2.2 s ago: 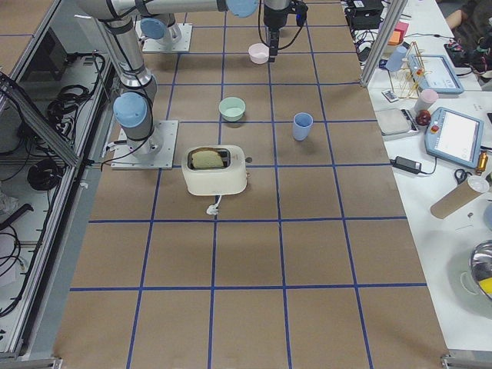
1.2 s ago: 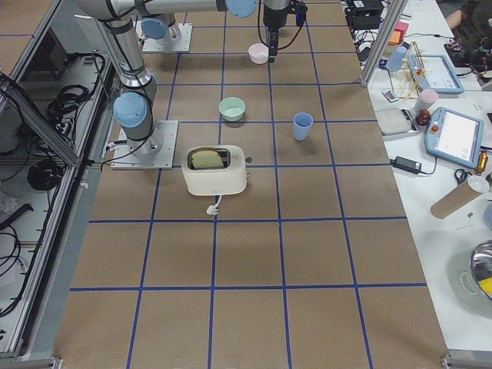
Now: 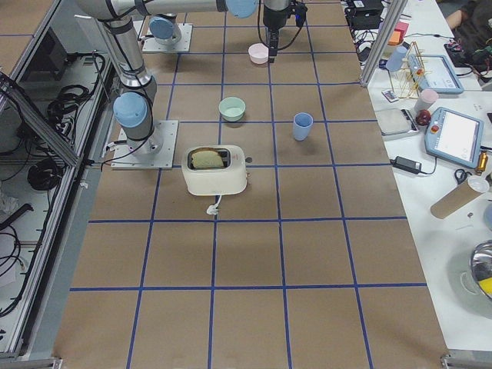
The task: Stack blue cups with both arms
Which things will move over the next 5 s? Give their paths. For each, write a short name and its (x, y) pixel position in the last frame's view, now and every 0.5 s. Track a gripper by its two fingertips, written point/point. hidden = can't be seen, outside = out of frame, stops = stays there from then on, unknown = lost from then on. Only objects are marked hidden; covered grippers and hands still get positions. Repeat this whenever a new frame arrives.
blue cup: hidden hidden hidden (290, 30) (282, 48) (273, 67) (269, 76) hidden hidden hidden hidden
robot's left gripper: (280, 12)/(283, 23) (273, 17)/(275, 25) (276, 22)/(277, 22) (291, 30)/(291, 30) (280, 58)/(280, 59) (267, 68)/(267, 71) (268, 56)/(268, 65) (272, 10)/(272, 18) outside outside outside
robot's right gripper: (271, 46)/(271, 62) (271, 46)/(271, 62) (271, 46)/(272, 63) (271, 47)/(272, 63) (271, 47)/(271, 63) (271, 47)/(271, 63) (271, 48)/(271, 64) (294, 69)/(294, 85) (314, 109)/(315, 125) (311, 120)/(312, 136) (306, 123)/(307, 139)

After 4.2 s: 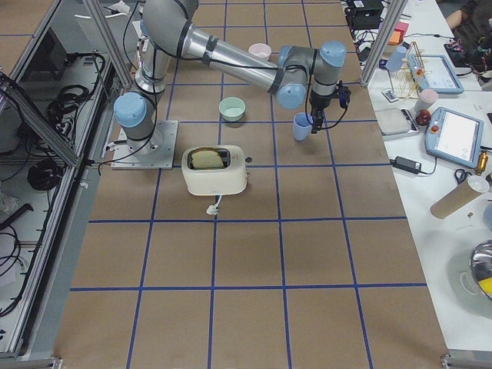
blue cup: (302, 126) (302, 126) (301, 127) (300, 117) (297, 92) (292, 73) (282, 64) (272, 55) (271, 57) (270, 60) (270, 63)
robot's right gripper: (313, 116)/(314, 132) (310, 121)/(310, 137) (305, 126)/(306, 138) (306, 130)/(306, 131) (305, 105)/(305, 105) (289, 63)/(290, 63) (275, 51)/(275, 51) (273, 54)/(273, 55) (272, 56)/(272, 56) (269, 61)/(268, 61) (273, 57)/(273, 63)

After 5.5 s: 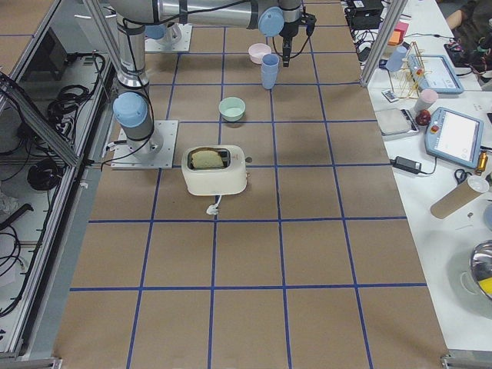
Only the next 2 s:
robot's right gripper: (287, 53)/(286, 67) (287, 54)/(288, 68) (279, 45)/(280, 60) stops

